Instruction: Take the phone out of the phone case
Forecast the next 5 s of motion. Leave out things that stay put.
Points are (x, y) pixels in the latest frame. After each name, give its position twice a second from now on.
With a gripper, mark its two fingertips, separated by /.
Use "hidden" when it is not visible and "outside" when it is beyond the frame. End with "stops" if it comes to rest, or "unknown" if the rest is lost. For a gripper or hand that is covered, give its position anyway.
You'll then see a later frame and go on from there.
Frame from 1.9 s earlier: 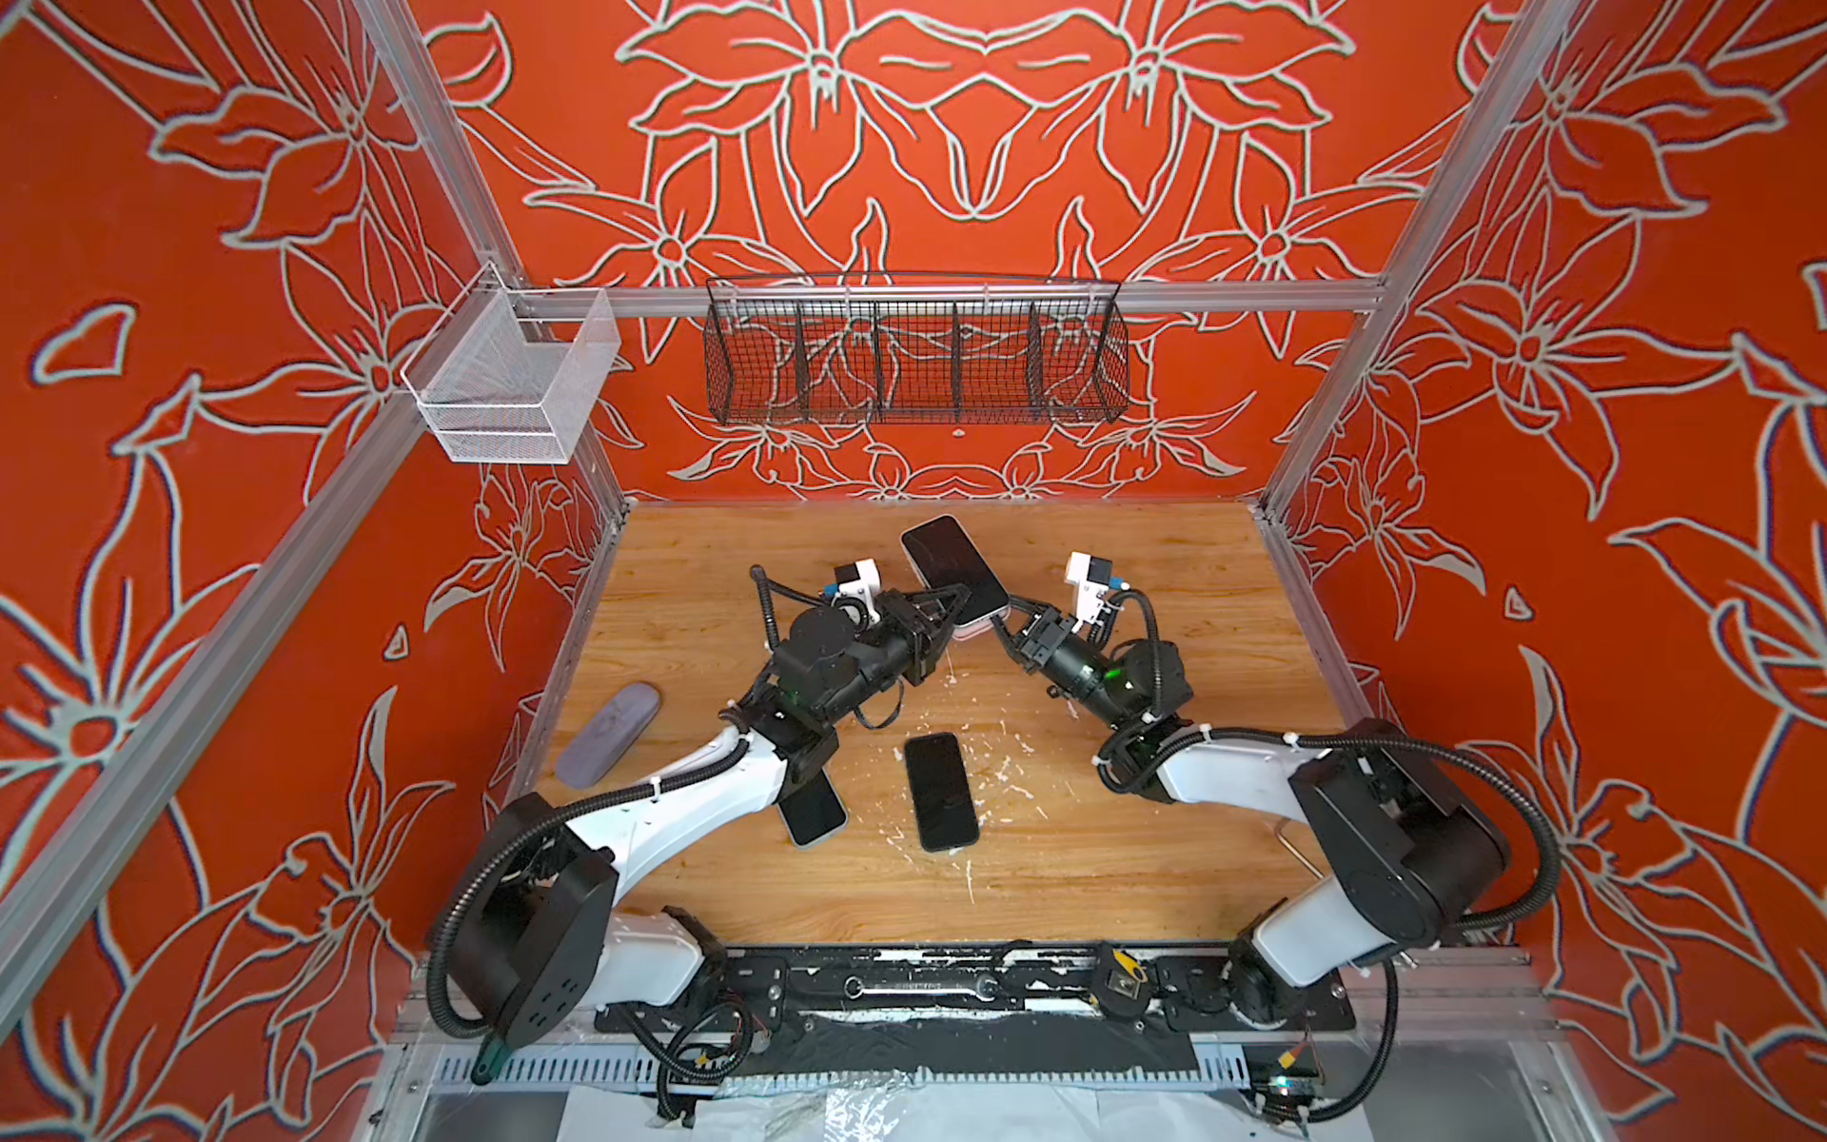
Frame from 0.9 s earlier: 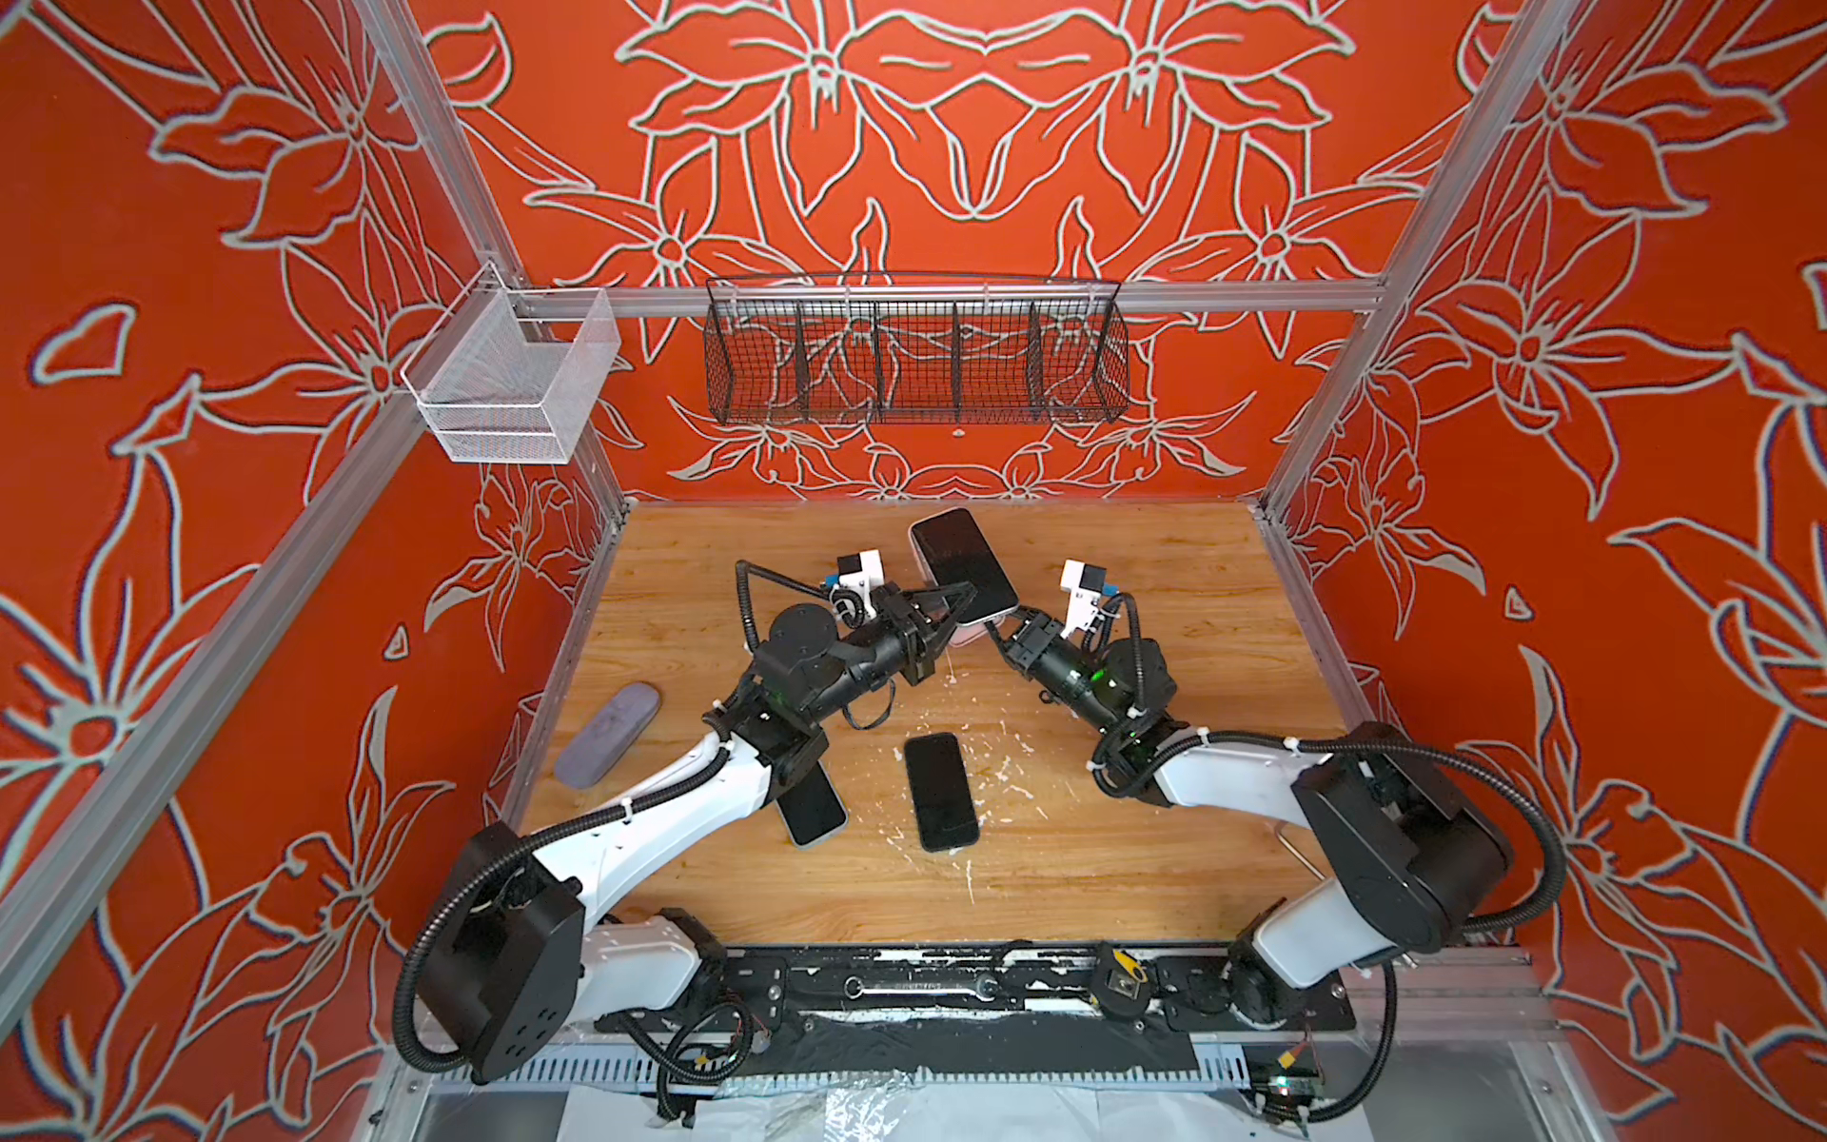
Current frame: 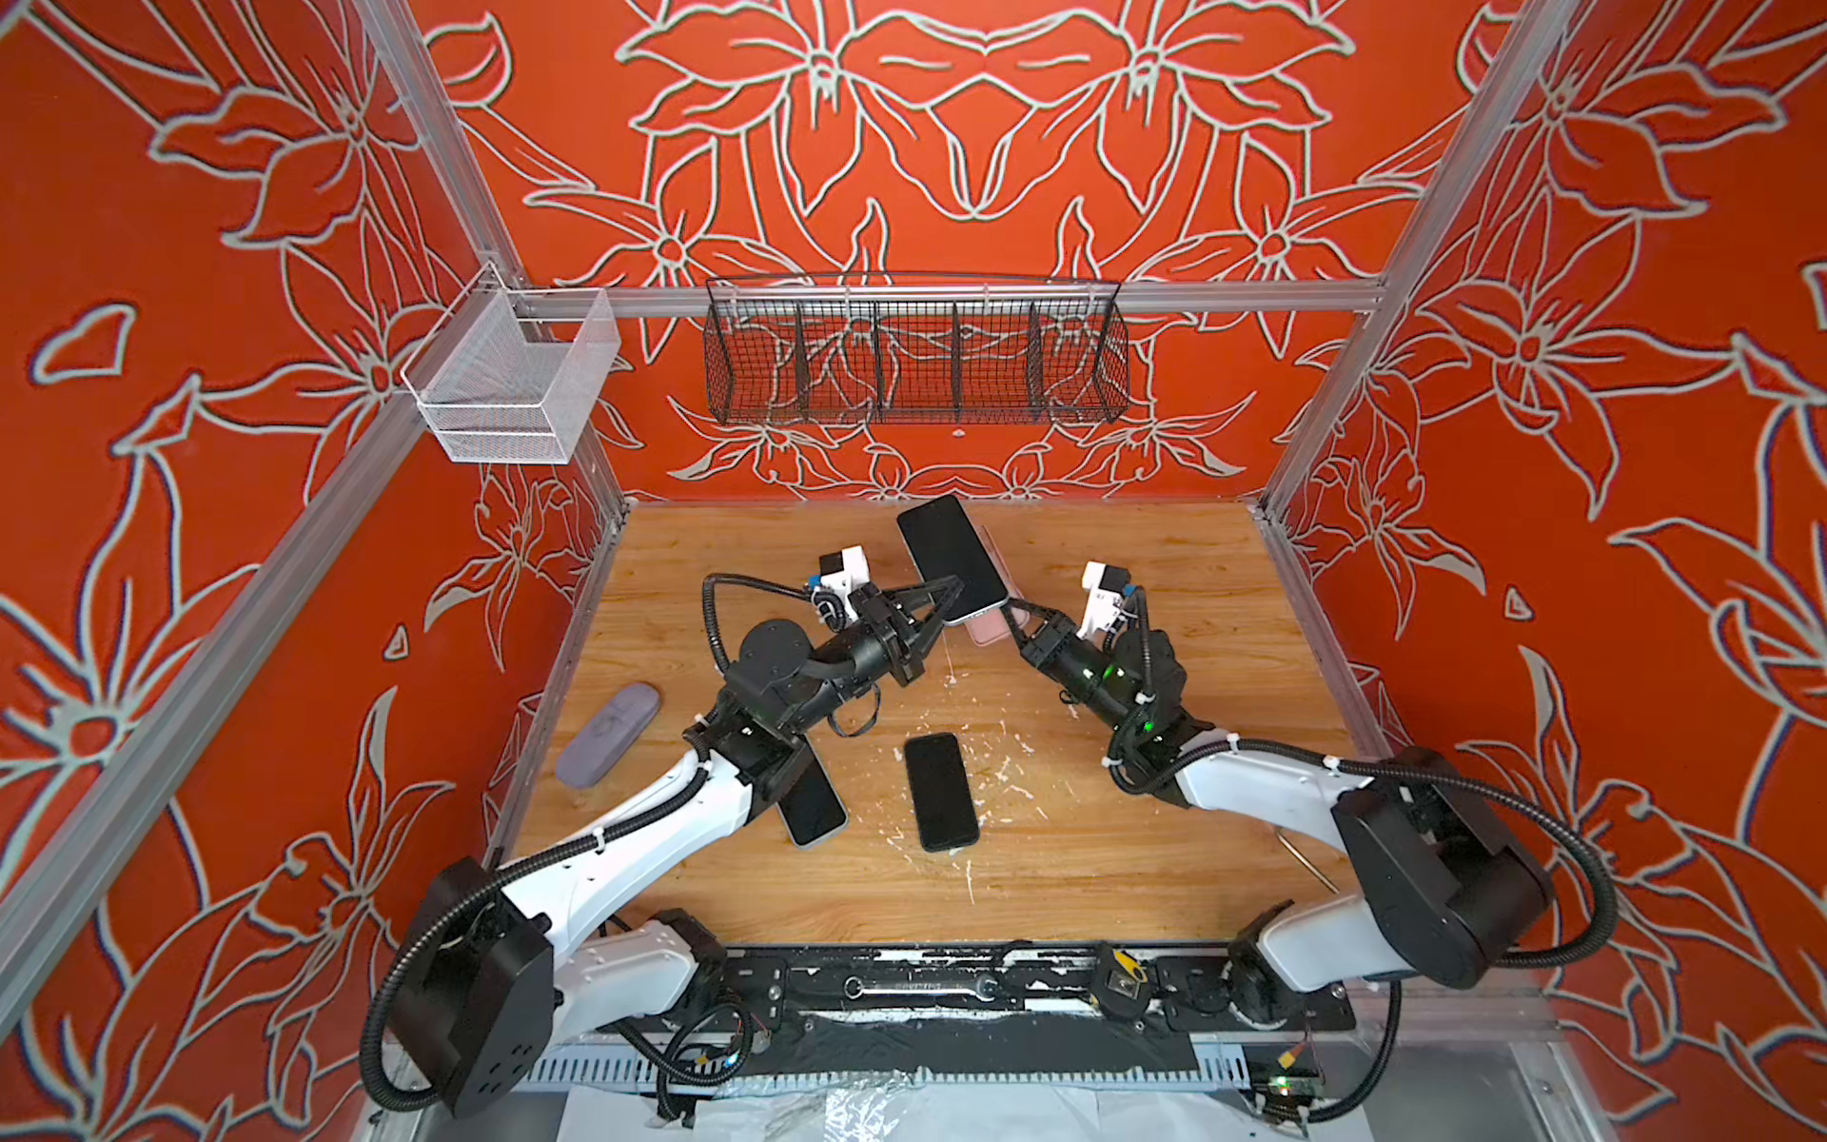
black smartphone: (951, 557) (951, 560) (922, 556) (929, 561) (917, 547) (904, 555) (892, 561) (889, 565) (891, 568) (937, 580) (988, 599)
pink phone case: (973, 585) (1013, 594) (1070, 616) (1114, 644) (1129, 658) (1137, 666) stops
robot's left gripper: (961, 589)/(961, 586) (960, 590)/(960, 587) (930, 583)/(930, 580) (932, 593)/(932, 590) (916, 581)/(916, 579) (907, 594)/(907, 591) (892, 590)/(893, 588) (888, 595)/(888, 593) (888, 595)/(888, 593) (895, 600)/(895, 598) (994, 620)/(995, 618)
robot's right gripper: (1000, 603)/(1003, 605) (1033, 613)/(1036, 615) (1102, 626)/(1105, 629) (1136, 659)/(1140, 663) (1149, 673)/(1153, 677) (1156, 684)/(1160, 688) (1162, 678)/(1166, 683) (1163, 662)/(1178, 679) (1171, 667)/(1194, 692) (1183, 633)/(1217, 660) (1180, 648)/(1240, 678)

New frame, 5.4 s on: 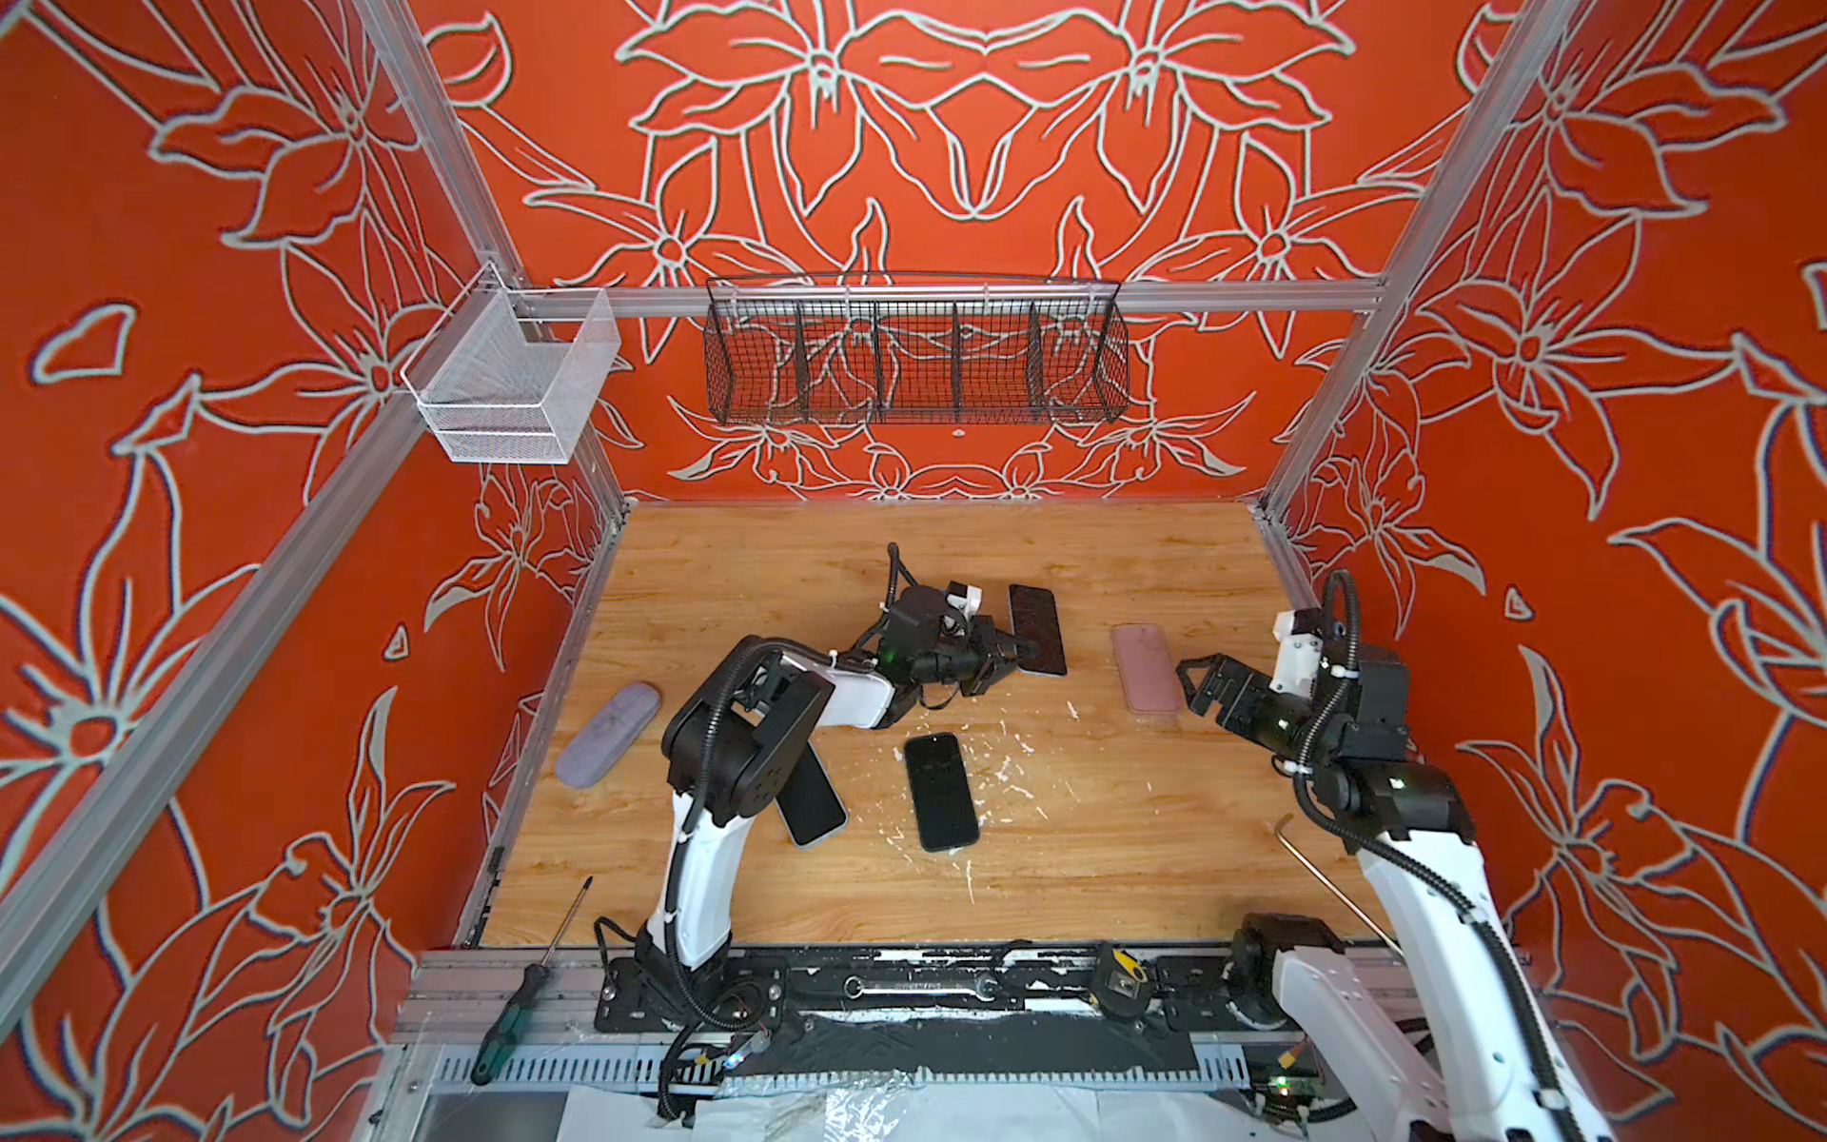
black smartphone: (1036, 628) (1067, 636) (1080, 649) (1081, 656) stops
robot's left gripper: (1036, 653)/(1038, 650) (1076, 661)/(1078, 659) (1082, 672)/(1084, 670) (1080, 680)/(1084, 677) (1072, 685)/(1084, 676) (1063, 689)/(1081, 677) (1050, 687)/(1090, 669) (989, 630)/(1044, 612) (825, 597)/(882, 571) (766, 605)/(820, 571) (740, 603)/(790, 564)
robot's right gripper: (1181, 665)/(1241, 694) (1181, 679)/(1241, 706) (1178, 690)/(1238, 718) (1176, 693)/(1236, 721) (1176, 695)/(1235, 723) (1172, 703)/(1232, 730) (1170, 710)/(1232, 737) (1114, 717)/(1177, 728) (1040, 717)/(1108, 712) (944, 757)/(1012, 740) (903, 777)/(972, 759)

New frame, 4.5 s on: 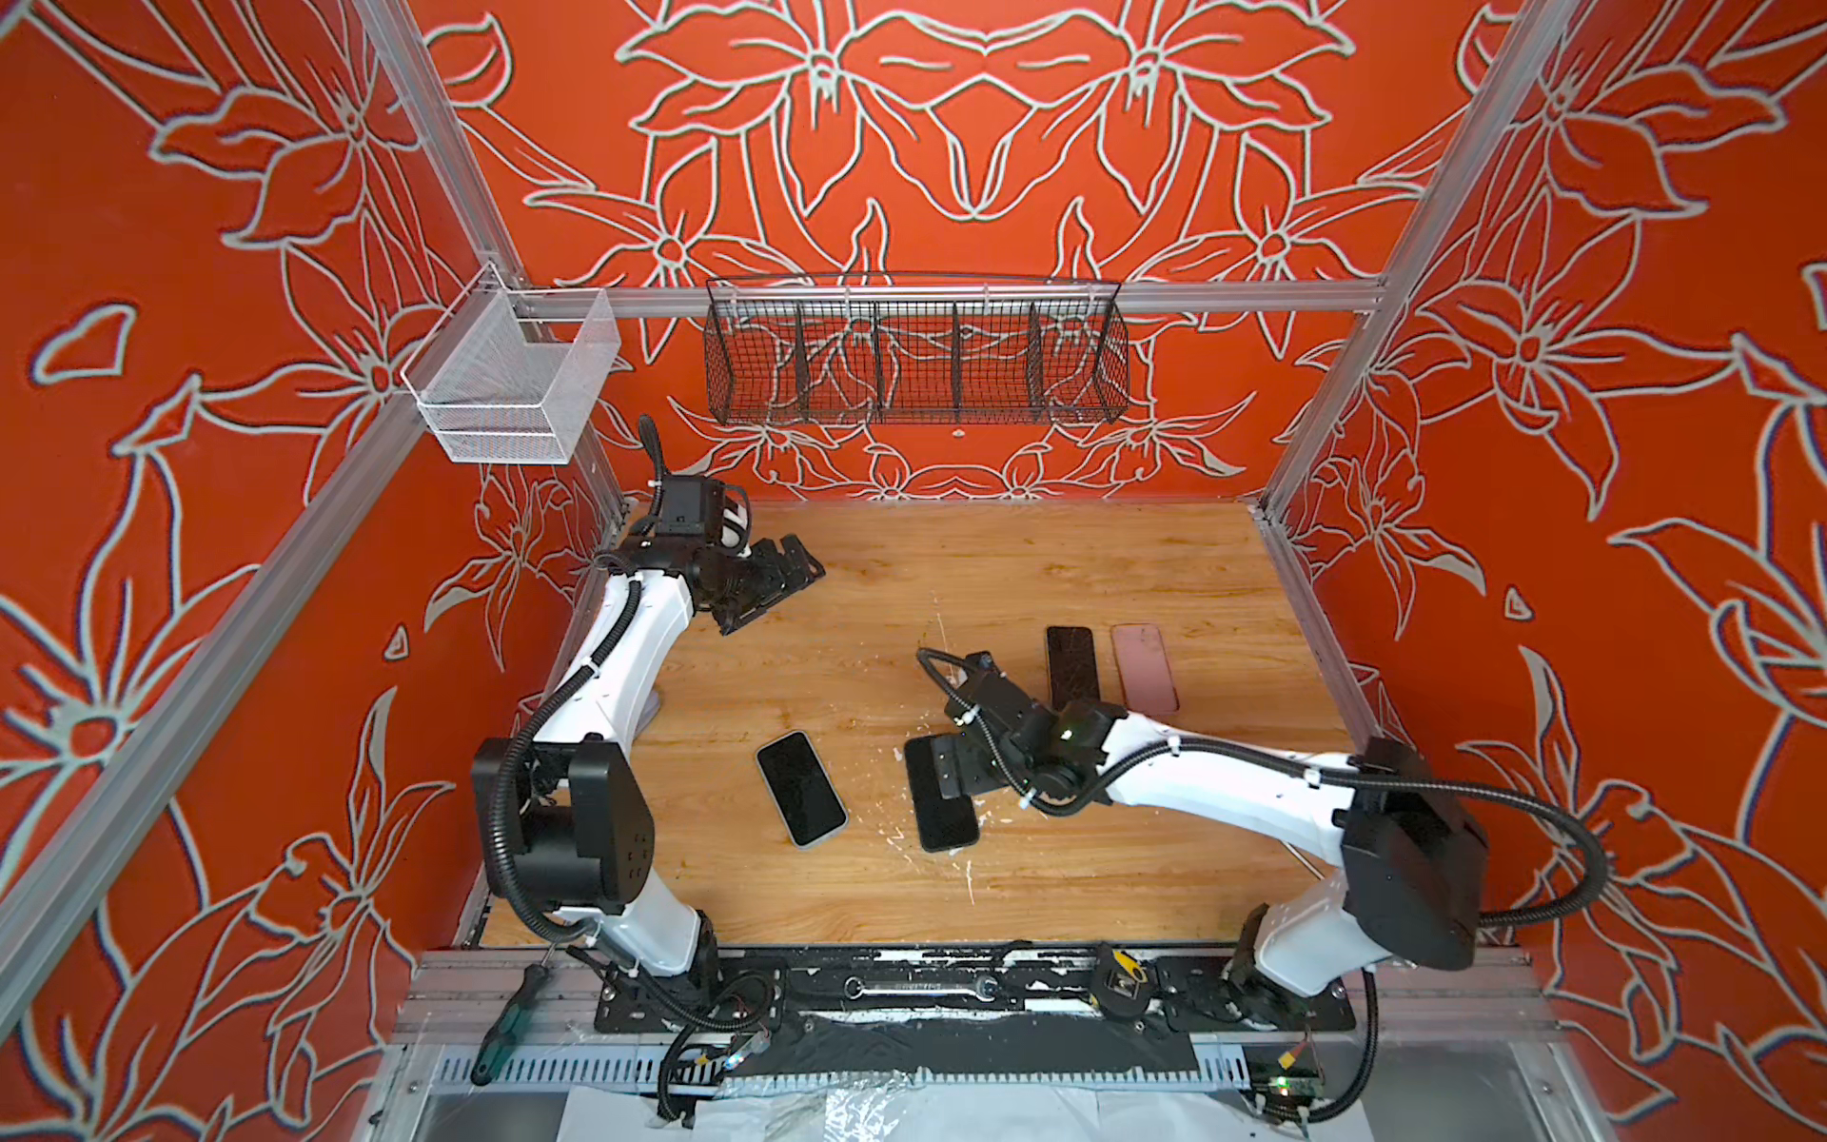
robot's left gripper: (766, 605)/(820, 571) (739, 604)/(789, 564) (733, 605)/(783, 564) (730, 605)/(780, 564) (731, 605)/(781, 564) (731, 606)/(781, 565) (732, 606)/(781, 565) (735, 609)/(783, 567) (737, 611)/(786, 570) (755, 628)/(804, 586) (785, 650)/(832, 609)
robot's right gripper: (938, 761)/(1006, 744) (904, 778)/(972, 761) (907, 792)/(974, 773) (902, 798)/(969, 778) (900, 804)/(966, 782) (902, 810)/(968, 788) (911, 815)/(975, 796) (918, 813)/(970, 798) (921, 812)/(972, 794) (925, 801)/(974, 783) (924, 797)/(973, 779)

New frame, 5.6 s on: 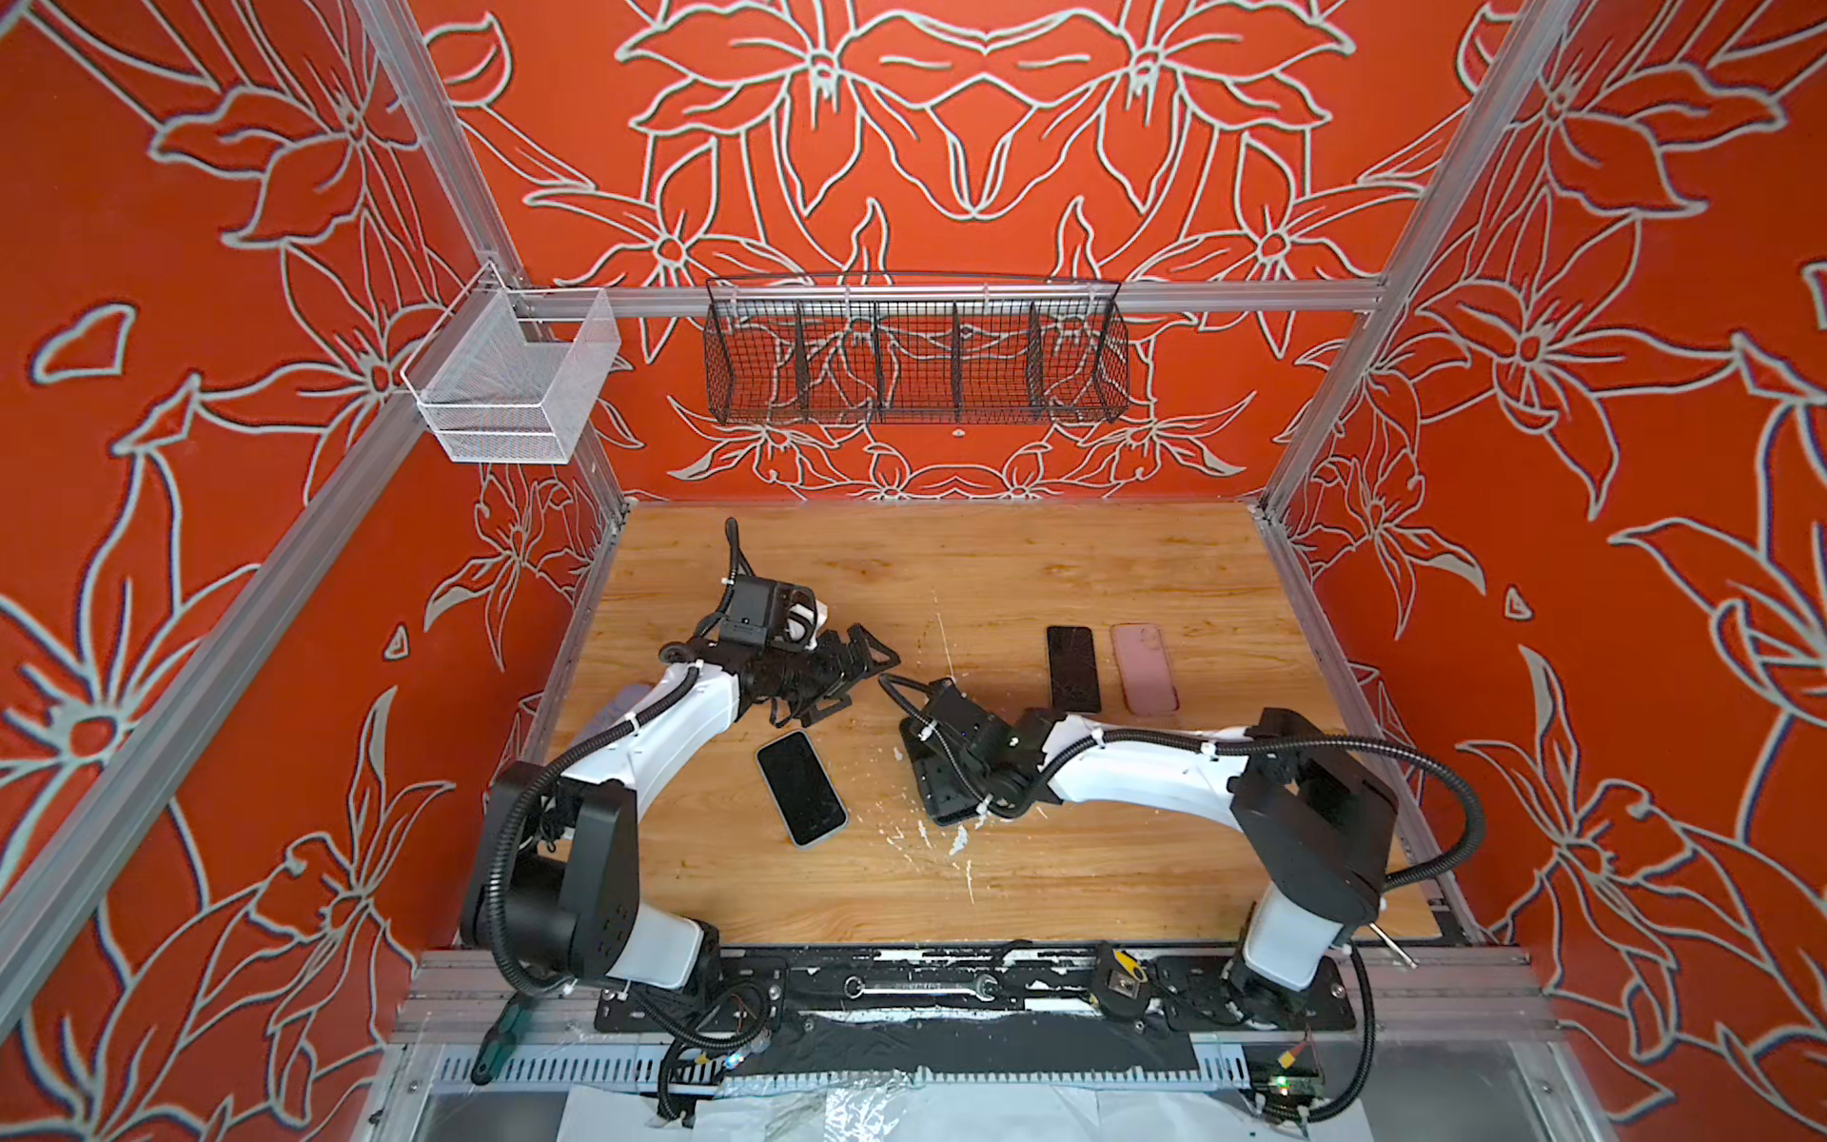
black smartphone in dark case: (939, 768) (938, 747) (936, 725) (939, 719) (939, 722) (939, 718) (944, 696) (940, 666) (932, 637) (921, 620) (916, 612)
robot's left gripper: (852, 698)/(896, 661) (883, 728)/(927, 692) (911, 723)/(936, 700) (922, 713)/(937, 699) (925, 707)/(931, 702) (927, 701)/(930, 698) (932, 683)/(935, 681) (928, 643)/(931, 641) (916, 623)/(919, 620) (902, 611)/(904, 608) (897, 601)/(898, 597)
robot's right gripper: (923, 787)/(972, 770) (915, 765)/(964, 751) (912, 745)/(960, 735) (917, 738)/(965, 733) (916, 742)/(963, 736) (916, 737)/(963, 733) (915, 730)/(969, 721) (975, 708)/(1029, 700) (1010, 711)/(1060, 707) (973, 708)/(1011, 712) (947, 695)/(970, 705)

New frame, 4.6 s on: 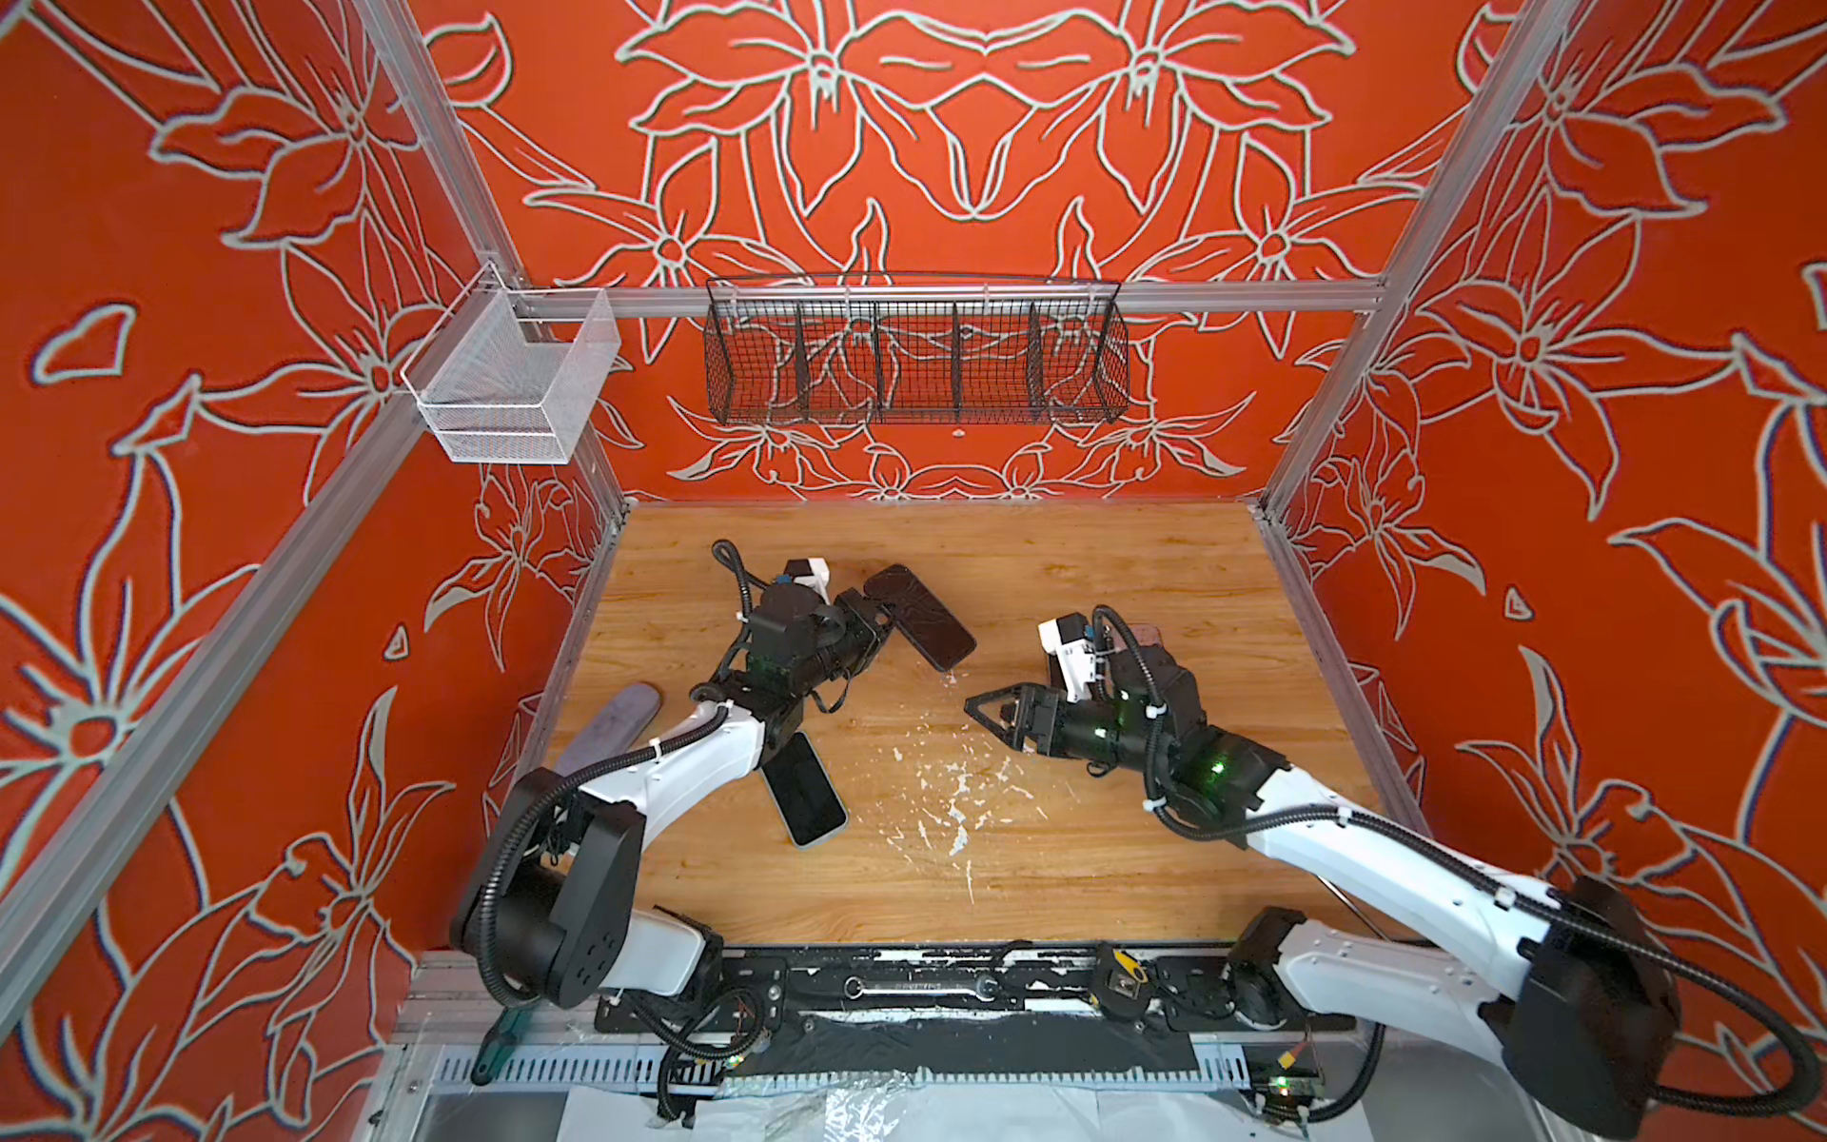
robot's right gripper: (967, 705)/(1000, 712) (947, 690)/(968, 699) (938, 686)/(959, 696) (941, 685)/(962, 695) (945, 679)/(965, 691) (943, 672)/(960, 684) (939, 670)/(956, 682) (938, 671)/(955, 684) (940, 668)/(956, 680) (940, 651)/(954, 663) (934, 642)/(946, 653)

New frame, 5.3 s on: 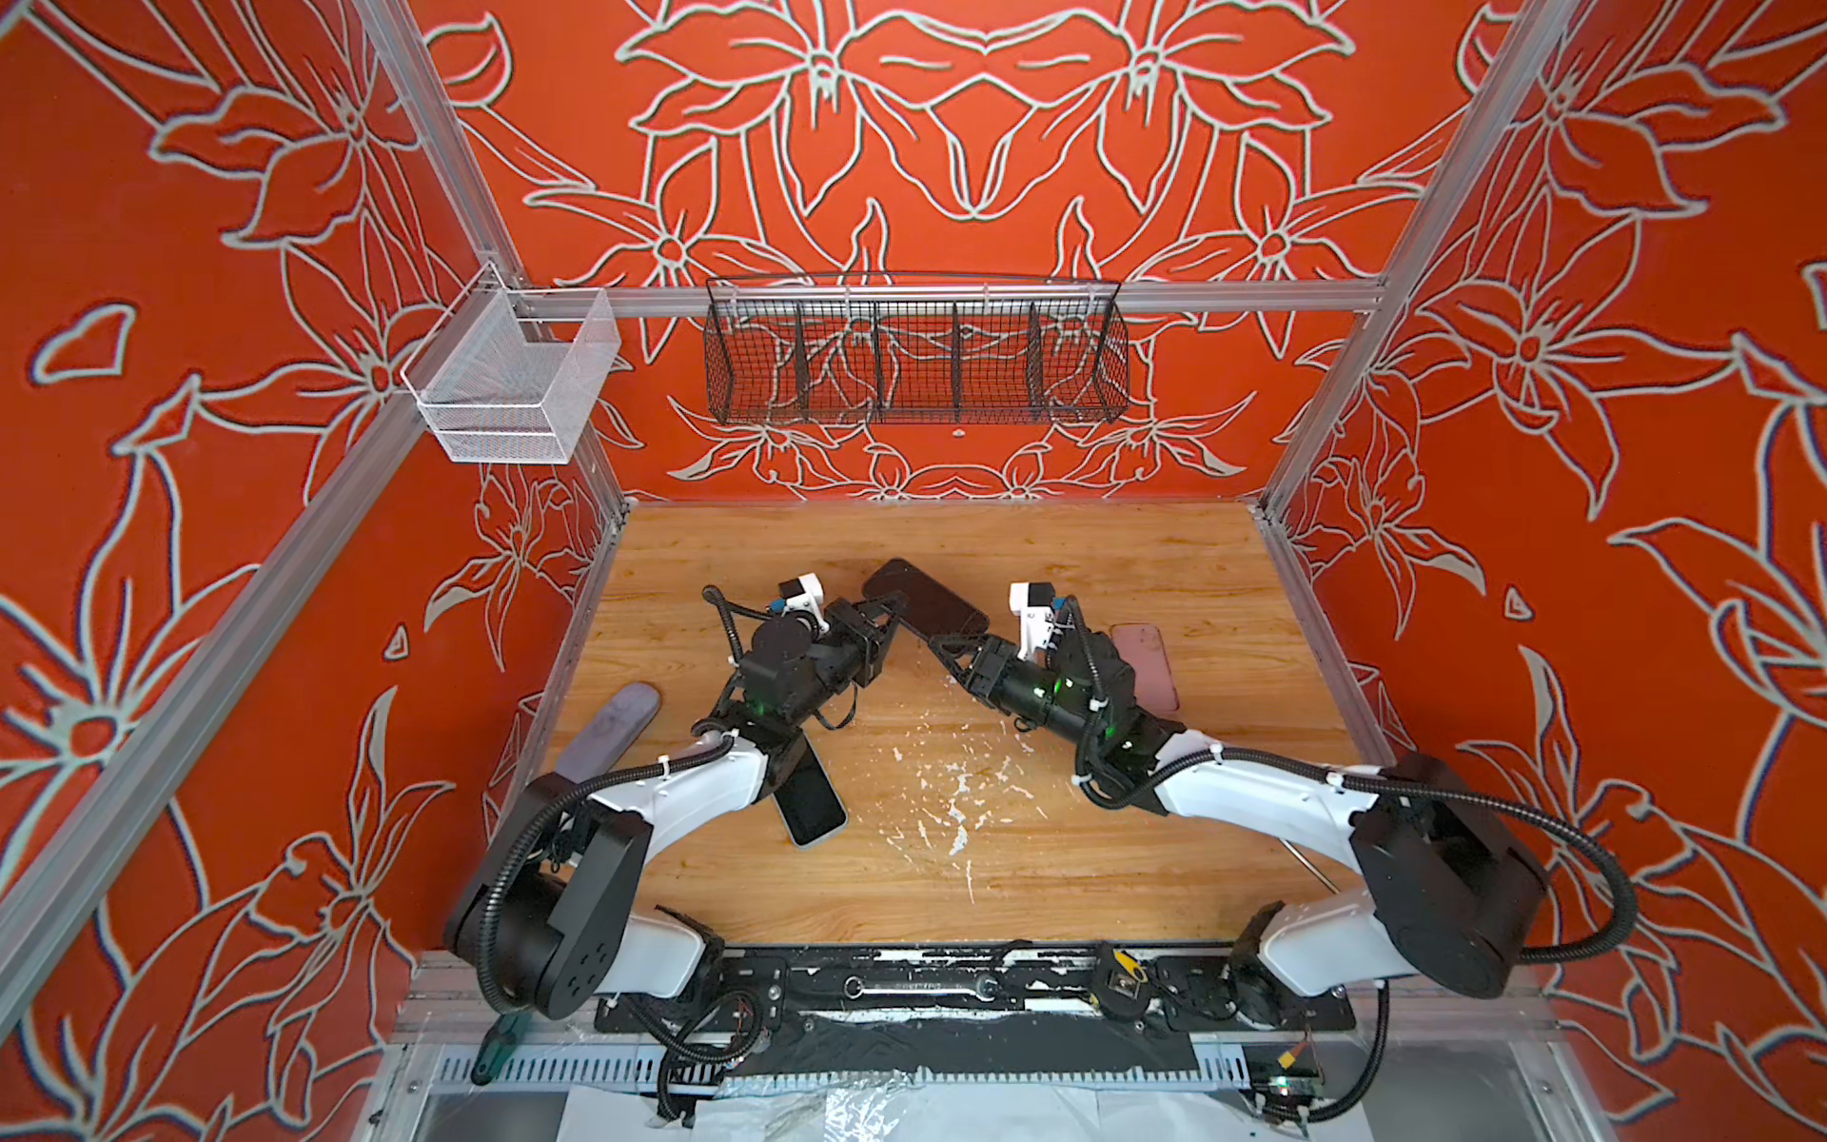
robot's left gripper: (905, 603)/(905, 599) (903, 598)/(903, 594) (909, 600)/(909, 595) (921, 588)/(920, 583) (926, 582)/(925, 577) (926, 584)/(925, 580) (925, 590)/(924, 585) (930, 592)/(929, 587) (920, 554)/(918, 550) (921, 563)/(920, 559) (905, 573)/(908, 571)
robot's right gripper: (931, 641)/(940, 649) (927, 635)/(931, 639) (931, 634)/(935, 635) (944, 626)/(950, 625) (947, 623)/(953, 621) (948, 626)/(956, 624) (948, 633)/(957, 630) (956, 640)/(965, 635) (989, 679)/(1002, 675) (1022, 668)/(1035, 664) (1056, 645)/(1076, 635)

